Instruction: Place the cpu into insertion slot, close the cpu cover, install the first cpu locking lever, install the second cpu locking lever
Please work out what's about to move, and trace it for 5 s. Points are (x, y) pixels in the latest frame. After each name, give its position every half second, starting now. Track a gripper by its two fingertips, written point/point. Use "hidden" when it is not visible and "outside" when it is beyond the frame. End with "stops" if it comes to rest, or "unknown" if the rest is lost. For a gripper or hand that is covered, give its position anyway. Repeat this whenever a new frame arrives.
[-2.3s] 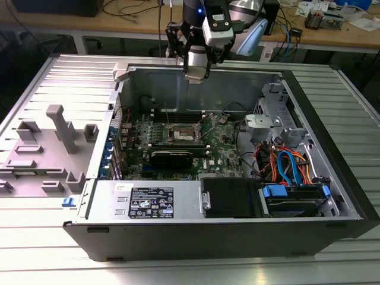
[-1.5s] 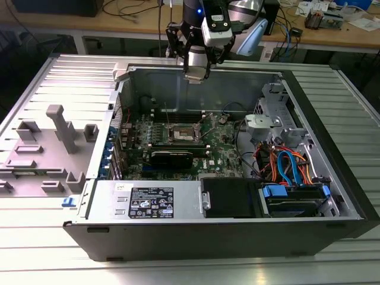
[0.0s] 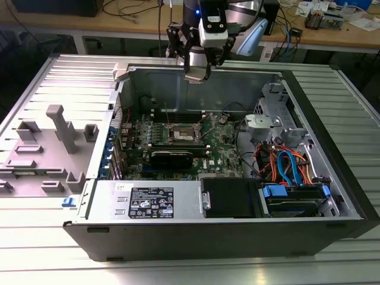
silver CPU chip: (195, 74) (195, 75) (195, 76) (195, 78) (195, 79) (195, 80) (195, 81) stops
gripper: (206, 76)/(188, 71) (206, 77)/(188, 72) (206, 78)/(188, 73) (206, 81)/(189, 75) (206, 83)/(188, 77) (206, 84)/(189, 77) (205, 85)/(189, 77) stops

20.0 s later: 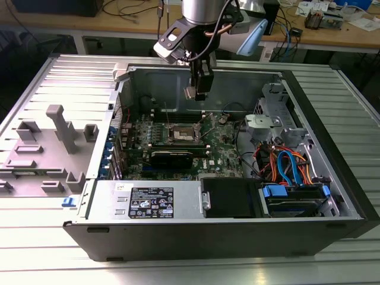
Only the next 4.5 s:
silver CPU chip: (194, 93) (194, 94) (194, 95) (194, 96) (193, 97) (191, 98) (191, 99) (191, 99) (190, 101) (188, 107)
gripper: (199, 99)/(196, 87) (199, 99)/(196, 87) (199, 100)/(195, 88) (198, 102)/(195, 90) (197, 105)/(194, 93) (195, 105)/(192, 93) (195, 105)/(192, 93) (195, 106)/(192, 93) (194, 107)/(192, 95) (192, 110)/(191, 98)

